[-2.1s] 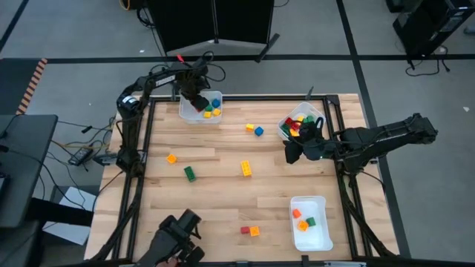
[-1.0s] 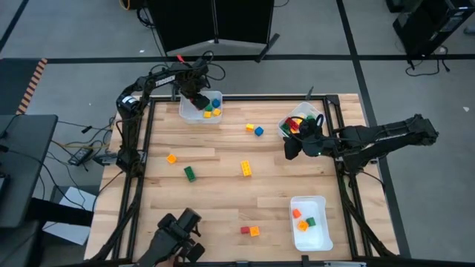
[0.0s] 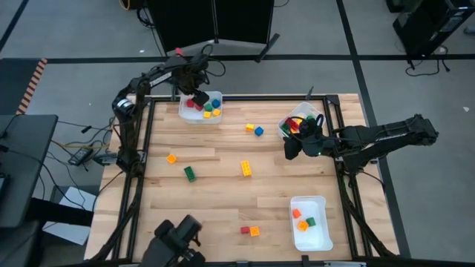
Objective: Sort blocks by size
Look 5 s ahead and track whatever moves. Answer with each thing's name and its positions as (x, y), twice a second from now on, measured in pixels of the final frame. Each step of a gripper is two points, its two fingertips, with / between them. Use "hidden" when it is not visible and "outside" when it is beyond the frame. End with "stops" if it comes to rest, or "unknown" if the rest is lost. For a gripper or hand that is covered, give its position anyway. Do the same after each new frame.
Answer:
robot's left gripper: (189, 95)/(196, 102) (192, 103)/(200, 111) (195, 142)/(202, 152) (196, 159)/(200, 170) stops
robot's right gripper: (283, 138)/(289, 136) (283, 139)/(289, 135) (281, 138)/(287, 135) (281, 141)/(287, 137) (278, 146)/(286, 140) (258, 131)/(264, 124) (244, 128)/(249, 119) (249, 132)/(252, 123) (249, 132)/(251, 126) stops

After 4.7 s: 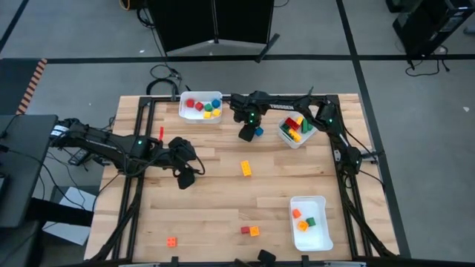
robot's left gripper: (196, 159)/(200, 170) (197, 158)/(200, 170) (198, 158)/(201, 170) (200, 158)/(203, 170) (203, 158)/(206, 170) (207, 158)/(210, 170) stops
robot's right gripper: (250, 134)/(252, 131) (250, 133)/(252, 130) (256, 125)/(258, 121) (297, 149)/(300, 146) (324, 177)/(328, 173) (333, 207)/(333, 201) (325, 215)/(324, 210) (318, 216)/(316, 210) (316, 216)/(314, 209) (316, 217)/(315, 209) (320, 220)/(318, 206)

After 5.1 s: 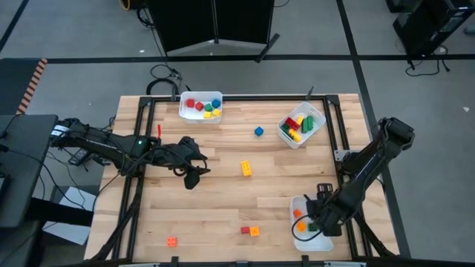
robot's left gripper: (208, 158)/(211, 170) (208, 156)/(211, 167) (208, 154)/(211, 166) (208, 154)/(211, 166) (198, 151)/(203, 162) (176, 145)/(183, 152) (172, 142)/(179, 149) (169, 152)/(176, 159) (169, 157)/(176, 163) (172, 158)/(176, 163) (171, 154)/(175, 159)
robot's right gripper: (323, 220)/(320, 205) (318, 212)/(319, 197) (319, 179)/(330, 169) (313, 175)/(324, 165) (313, 174)/(323, 165) (312, 172)/(322, 164) (312, 171)/(321, 163) (311, 172)/(320, 164) (311, 172)/(320, 164) (309, 172)/(318, 165) (307, 169)/(316, 163)

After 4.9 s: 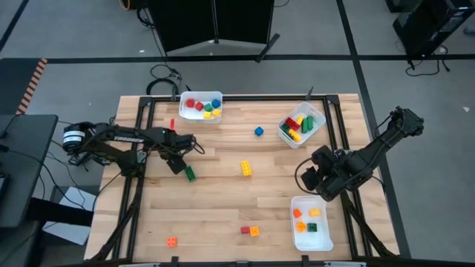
orange square brick: hidden hidden (232, 191) (257, 200) (298, 216) (299, 215) (301, 214) hidden (301, 226) stops
orange square brick: (301, 226) (301, 226) (301, 226) (301, 226) (301, 226) (301, 226) (301, 226) (303, 227) (301, 237) stops
robot's left gripper: (170, 156)/(174, 161) (172, 146)/(176, 151) (213, 166)/(218, 170) (262, 207)/(266, 213) (300, 215)/(302, 223) (304, 209)/(306, 218) (304, 209)/(306, 218) (304, 210)/(307, 222) (305, 206)/(307, 220) (287, 199)/(288, 213) (263, 190)/(264, 203)
robot's right gripper: (307, 170)/(316, 164) (307, 169)/(316, 163) (308, 170)/(315, 162) (308, 171)/(314, 162) (307, 174)/(312, 164) (307, 174)/(312, 165) (307, 175)/(312, 165) (306, 175)/(311, 166) (306, 175)/(310, 166) (305, 176)/(310, 167) (297, 181)/(302, 172)

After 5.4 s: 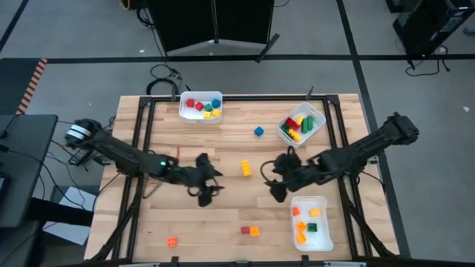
long yellow brick: (246, 168) (246, 168) (246, 168) (246, 168) (247, 169) (248, 167) (249, 165) hidden hidden (307, 116) (305, 121)
robot's left gripper: (225, 175)/(226, 188) (206, 170)/(207, 181) (192, 163)/(193, 174) (190, 164)/(191, 175) (190, 164)/(191, 175) (190, 164)/(191, 176) (190, 164)/(191, 175) (190, 164)/(191, 175) (191, 162)/(192, 173) (189, 152)/(193, 163) (189, 151)/(192, 161)
robot's right gripper: (268, 184)/(274, 172) (236, 173)/(245, 163) (233, 162)/(245, 155) (241, 163)/(254, 158) (242, 172)/(255, 168) (245, 170)/(255, 167) (247, 169)/(253, 168) (245, 161)/(251, 159) (277, 121)/(283, 120) (299, 113)/(306, 111) (299, 125)/(306, 125)

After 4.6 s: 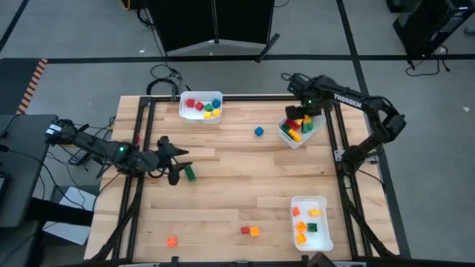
robot's left gripper: (189, 152)/(193, 162) (189, 150)/(192, 160) (188, 150)/(192, 160) (188, 150)/(192, 160) (190, 150)/(193, 160) (192, 160)/(193, 171) (192, 163)/(192, 175) (191, 170)/(192, 179) (187, 200)/(188, 208) (191, 223)/(192, 232) (187, 213)/(188, 226)
robot's right gripper: (301, 118)/(308, 116) (300, 125)/(308, 124) (298, 124)/(307, 123) (296, 124)/(311, 123) (301, 118)/(317, 118) (302, 132)/(319, 133) (281, 167)/(293, 156) (283, 180)/(290, 164) stops

